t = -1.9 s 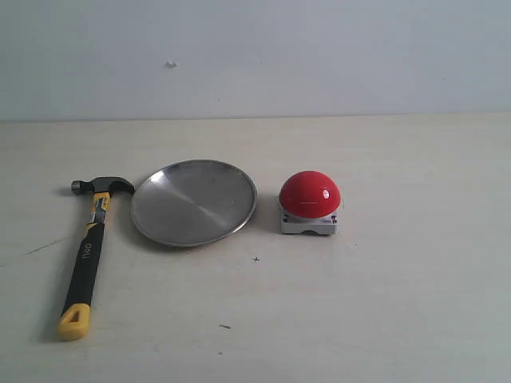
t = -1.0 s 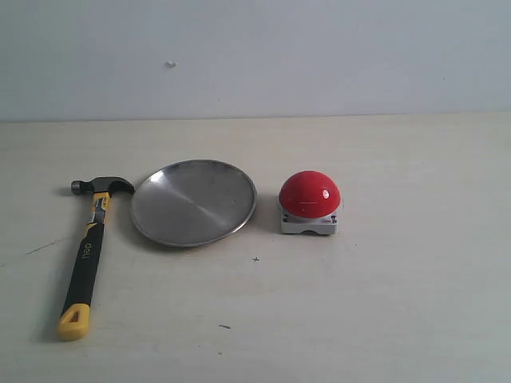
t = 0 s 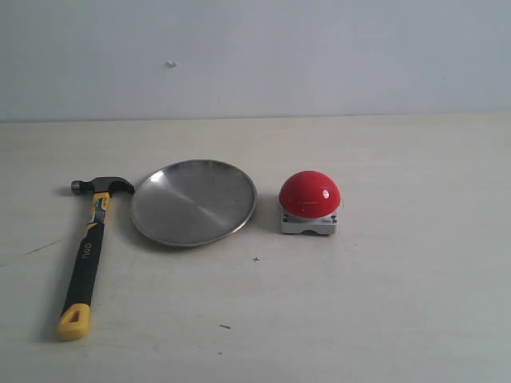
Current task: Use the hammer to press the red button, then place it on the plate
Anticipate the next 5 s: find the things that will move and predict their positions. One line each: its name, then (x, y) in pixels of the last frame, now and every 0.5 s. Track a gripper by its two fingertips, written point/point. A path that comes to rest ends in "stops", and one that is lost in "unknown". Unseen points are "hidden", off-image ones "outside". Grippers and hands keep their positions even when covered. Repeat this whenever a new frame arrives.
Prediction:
robot's left gripper: outside (11, 212)/(43, 203) (22, 190)/(61, 177) (59, 203)/(101, 194) (72, 212)/(112, 204) (74, 200)/(113, 195) (68, 207)/(108, 203) (71, 206)/(110, 201) (72, 205)/(111, 199) (71, 205)/(111, 199) (78, 214)/(117, 207)

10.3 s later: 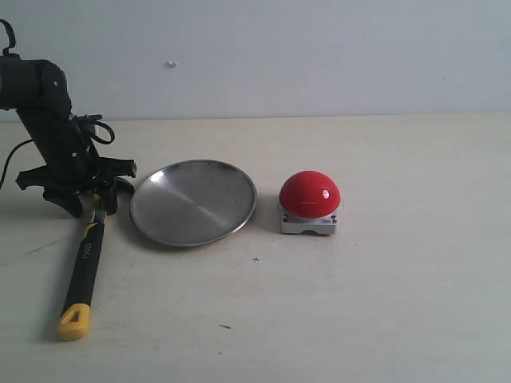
black and yellow claw hammer: (88, 252) (86, 252) (77, 257) (81, 246) (76, 246) (71, 247) (92, 241) (120, 232) (147, 223) (167, 218) (179, 216)
robot's left gripper: (82, 216)/(118, 211) (92, 211)/(113, 208) (90, 212)/(110, 210) (98, 194)/(117, 191) (86, 186)/(105, 181) (80, 190)/(99, 185) (96, 168)/(111, 161) (115, 172)/(127, 163) (133, 169)/(142, 157) (142, 170)/(149, 158) (160, 164)/(166, 151)

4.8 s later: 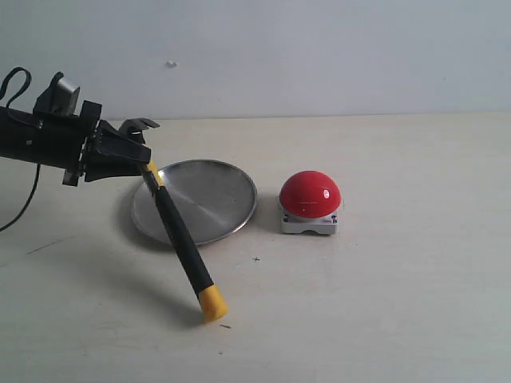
black and yellow claw hammer: (172, 219) (188, 213) (206, 209) (225, 208) (225, 206) (225, 206) (225, 206) (225, 206) (225, 206) (226, 207) (228, 209)
robot's left gripper: (148, 168)/(155, 156) (169, 157)/(175, 145) (171, 162)/(176, 149) (193, 160)/(198, 147) (193, 157)/(198, 144) (193, 157)/(198, 144) (193, 157)/(198, 144) (193, 157)/(198, 144) (193, 157)/(198, 144) (193, 157)/(198, 144) (193, 162)/(198, 149)
robot's right gripper: outside outside outside outside (283, 217)/(317, 194) (240, 247)/(278, 224) (224, 265)/(262, 240) (216, 257)/(253, 234) (217, 270)/(252, 249) (224, 271)/(258, 252) (236, 271)/(250, 262)

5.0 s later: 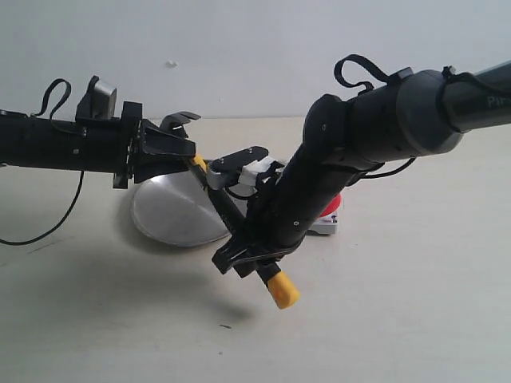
black and yellow claw hammer: (228, 209) (238, 182) (275, 162) (353, 153) (416, 145) (418, 141) (422, 131) (439, 139) (485, 124) (486, 127) (486, 129)
robot's left gripper: (193, 162)/(198, 149) (190, 173)/(200, 145) (149, 149)/(149, 149) (57, 176)/(57, 176) outside outside outside outside outside outside outside
robot's right gripper: (236, 271)/(250, 262) (229, 219)/(244, 212) (308, 174)/(325, 170) (390, 170)/(411, 168) (402, 198)/(422, 195) (402, 197)/(423, 193) (408, 188)/(428, 184) (423, 197)/(444, 193) (458, 190)/(480, 186) (459, 188)/(481, 185) (456, 194)/(478, 191)

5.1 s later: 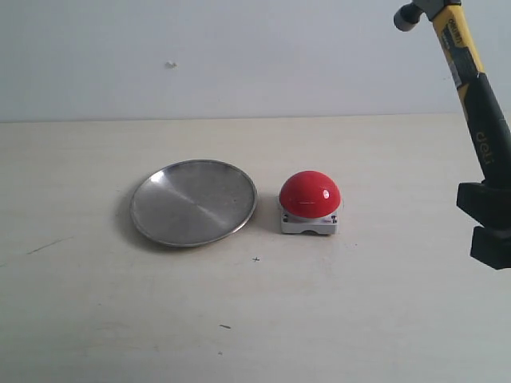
black and yellow claw hammer: (486, 130) (508, 144) (509, 136) (509, 160) (493, 188) (423, 195) (407, 176) (407, 175) (391, 168) (384, 154) (392, 118)
robot's right gripper: (458, 195)/(481, 191) (489, 203)/outside (486, 196)/(507, 197) outside (505, 263)/outside (419, 252)/(440, 248) (401, 223)/(422, 220) (406, 221)/(426, 216) (395, 215)/(415, 207) (382, 198)/(401, 191) (388, 256)/(407, 247)

